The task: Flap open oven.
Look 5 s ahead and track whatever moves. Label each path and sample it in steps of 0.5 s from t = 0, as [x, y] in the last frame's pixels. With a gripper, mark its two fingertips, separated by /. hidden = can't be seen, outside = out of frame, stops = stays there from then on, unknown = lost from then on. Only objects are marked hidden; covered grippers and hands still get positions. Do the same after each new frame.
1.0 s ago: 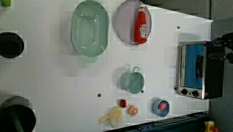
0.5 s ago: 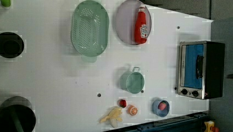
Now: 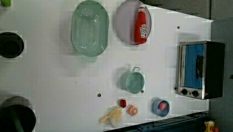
blue oven door with black handle: [193, 66] [193, 66] [193, 66] [193, 66] [193, 66] [193, 66] [193, 66] [193, 66] [192, 66] [187, 66] [176, 66]
black robot gripper: [232, 76]/[230, 77] [213, 81]/[215, 85] [210, 76]/[212, 79] [208, 72]/[209, 75] [204, 70]/[205, 72] [200, 68]/[201, 70] [199, 67]/[199, 69] [198, 66]/[198, 68] [195, 65]/[195, 67] [185, 65]/[185, 67] [169, 66]/[169, 68]

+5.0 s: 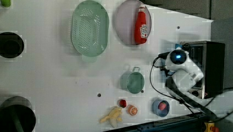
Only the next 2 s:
black robot gripper: [169, 66]/[170, 68] [167, 65]/[167, 68] [162, 59]/[161, 62] [169, 50]/[172, 53] [193, 49]/[192, 54]

